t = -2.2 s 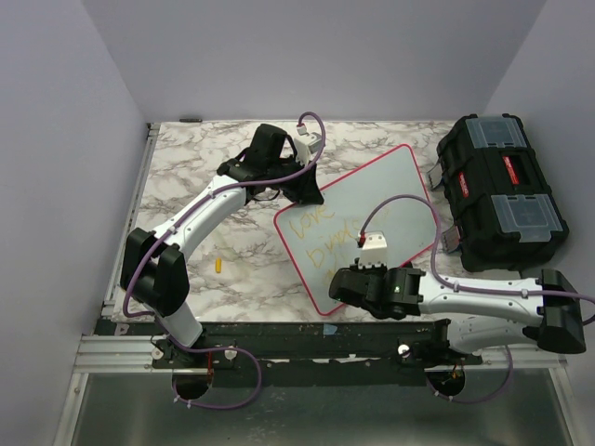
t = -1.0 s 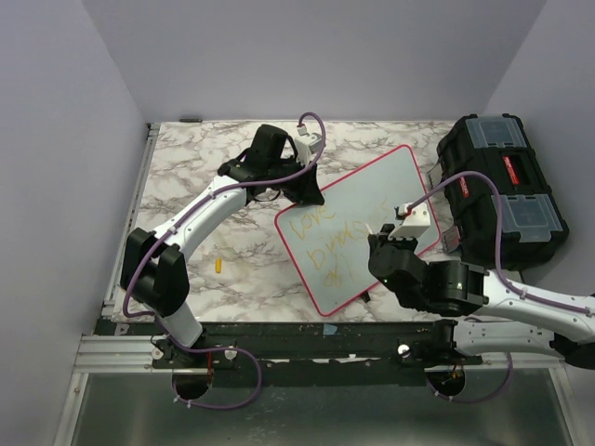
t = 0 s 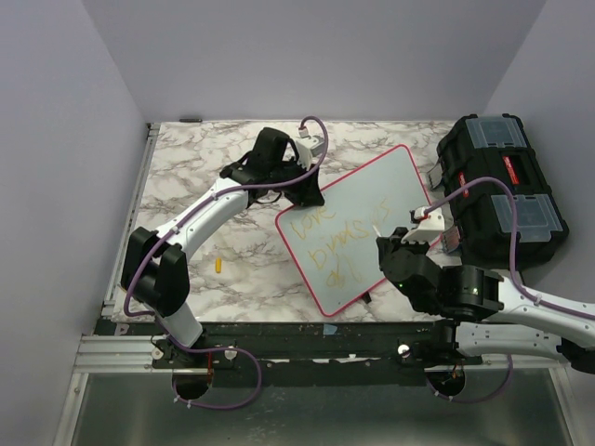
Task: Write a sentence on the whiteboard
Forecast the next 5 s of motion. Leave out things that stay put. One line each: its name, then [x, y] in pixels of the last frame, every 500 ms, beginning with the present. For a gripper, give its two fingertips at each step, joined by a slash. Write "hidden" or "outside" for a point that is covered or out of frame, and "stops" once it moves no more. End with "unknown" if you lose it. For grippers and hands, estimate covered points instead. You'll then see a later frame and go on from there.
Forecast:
white marker pen: [386, 244] [386, 246] [387, 248] [387, 248] [388, 248] [386, 248] [385, 249] [389, 251] [395, 253] stops
yellow marker cap: [218, 266] [218, 266] [218, 266] [218, 266] [218, 266] [218, 266] [218, 266] [221, 265] [241, 258] hidden hidden
robot's left gripper: [320, 198]/[324, 201] [319, 203]/[325, 209] [318, 204]/[327, 212] [318, 202]/[329, 212] [305, 184]/[323, 199] [275, 195]/[299, 203] [204, 249]/[226, 234] [211, 266]/[227, 250] [238, 259]/[253, 247] [250, 252]/[258, 246] [248, 250]/[262, 242]
robot's right gripper: [381, 237]/[383, 237] [381, 240]/[383, 240] [380, 240]/[383, 241] [381, 240]/[384, 240] [381, 240]/[384, 240] [380, 241]/[383, 241] [377, 241]/[379, 241] [383, 244]/[386, 244] [390, 245]/[392, 246] stops

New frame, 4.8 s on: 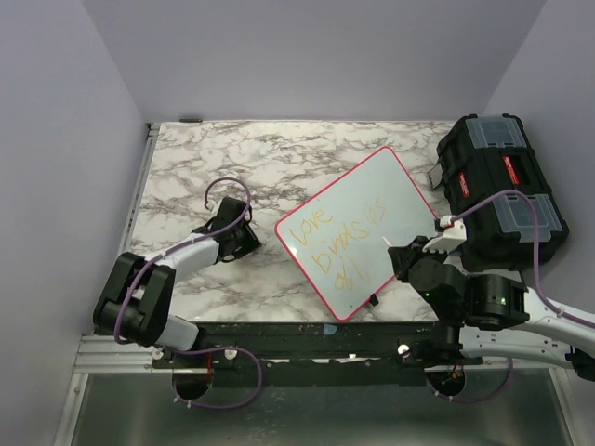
white marker pen: [398, 256] [398, 256] [398, 256] [398, 257] [398, 257] [398, 257] [398, 258] [398, 258] [387, 248] [361, 247] [323, 246]
yellow marker cap: hidden hidden [258, 246] [259, 246] [260, 245] [261, 244] [266, 245] [269, 244] [258, 233] [247, 223] [252, 215]
robot's left gripper: [252, 247]/[259, 243] [243, 251]/[254, 243] [249, 242]/[258, 236] [248, 234]/[261, 227] [249, 249]/[258, 243] [258, 242]/[260, 240] [262, 244]/[268, 240] [265, 241]/[267, 240] [255, 230]/[257, 228] [242, 217]/[245, 216] [246, 209]/[248, 208]
robot's right gripper: [392, 248]/[394, 248] [391, 248]/[393, 248] [391, 248]/[394, 248] [391, 249]/[394, 249] [391, 249]/[394, 250] [392, 250]/[395, 250] [392, 250]/[395, 250] [392, 250]/[395, 250] [380, 243]/[382, 243] [353, 242]/[356, 241] [315, 242]/[317, 240]

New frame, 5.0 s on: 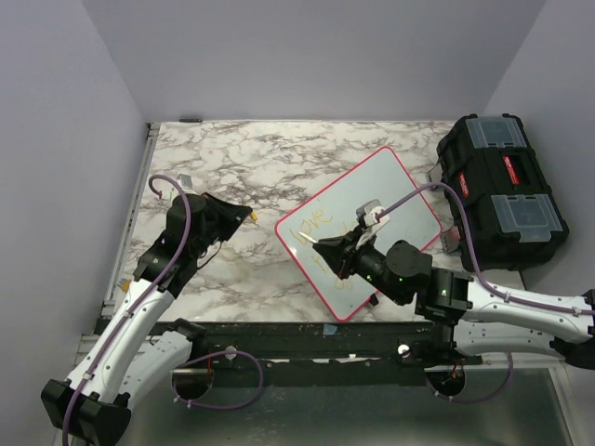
white marker pen: [323, 246] [303, 240] [296, 238] [296, 235] [297, 232] [295, 231] [294, 231] [294, 230] [293, 230] [289, 227] [283, 223]
yellow marker cap: [252, 215] [267, 209] [272, 207] [272, 208] [272, 208] [272, 209] [272, 210] [272, 210] [271, 210] [269, 211] [264, 208]
robot's left gripper: [246, 210]/[248, 208] [263, 206]/[264, 204] [268, 203]/[268, 201] [268, 203]/[268, 201] [268, 204]/[268, 202] [268, 205]/[268, 203] [268, 206]/[269, 203] [268, 206]/[268, 203] [267, 206]/[268, 204] [266, 208]/[266, 206] [260, 206]/[261, 204]
robot's right gripper: [316, 242]/[318, 241] [295, 237]/[297, 235] [287, 234]/[290, 233] [291, 230]/[293, 228] [292, 228]/[295, 226] [290, 229]/[292, 227] [290, 228]/[292, 227] [290, 227]/[292, 225] [288, 226]/[291, 225] [283, 224]/[285, 222] [275, 218]/[277, 216]

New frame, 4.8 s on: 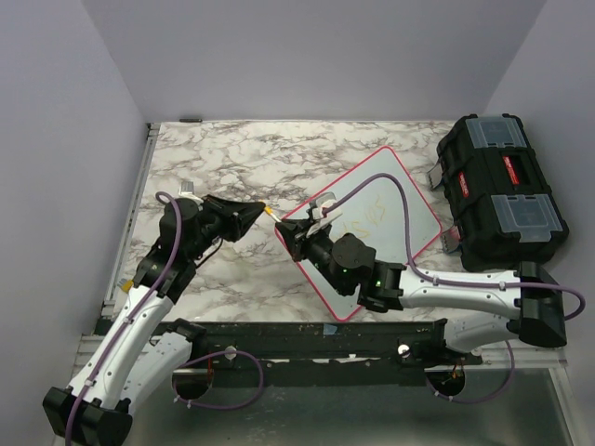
white marker pen: [285, 226] [278, 220] [271, 214] [265, 209] [261, 207] [262, 203] [265, 204] [262, 209] [254, 226] [242, 261] [242, 284]
yellow marker cap: [267, 210] [260, 205] [252, 199] [246, 195] [242, 193] [243, 190] [246, 191] [244, 195] [232, 208] [228, 242] hidden
robot's left gripper: [263, 207]/[263, 205] [257, 201]/[257, 199] [247, 195]/[247, 193] [244, 196]/[245, 194] [244, 194]/[244, 192] [258, 215]/[260, 201] [256, 208]/[257, 199] [261, 200]/[261, 199] [247, 215]/[247, 214] [226, 235]/[228, 234] [236, 277]/[237, 276]
robot's right gripper: [279, 220]/[281, 219] [270, 213]/[272, 212] [260, 209]/[262, 207] [257, 209]/[259, 206] [256, 206]/[258, 204] [258, 204]/[260, 201] [262, 206]/[264, 204] [261, 209]/[263, 206] [268, 223]/[297, 198] [298, 220]/[331, 202] [315, 222]/[348, 208]

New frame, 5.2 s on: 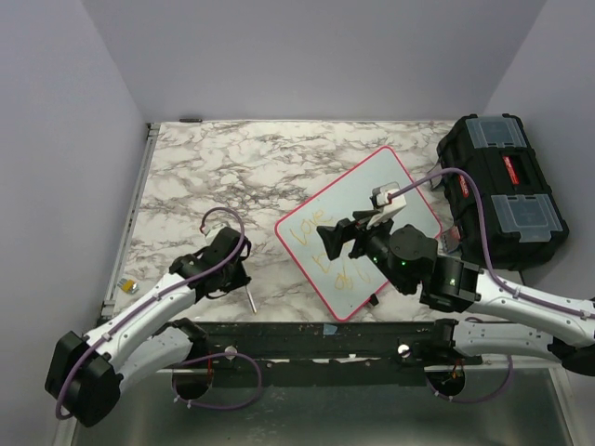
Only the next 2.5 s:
robot's left gripper: [244, 280]/[246, 279] [252, 285]/[254, 284] [243, 281]/[266, 276] [227, 243]/[263, 238] [213, 224]/[250, 226] [201, 221]/[240, 224]
robot's right gripper: [319, 226]/[352, 212] [327, 229]/[361, 217] [340, 228]/[373, 217] [349, 224]/[382, 213] [353, 230]/[386, 218] [360, 230]/[393, 219]

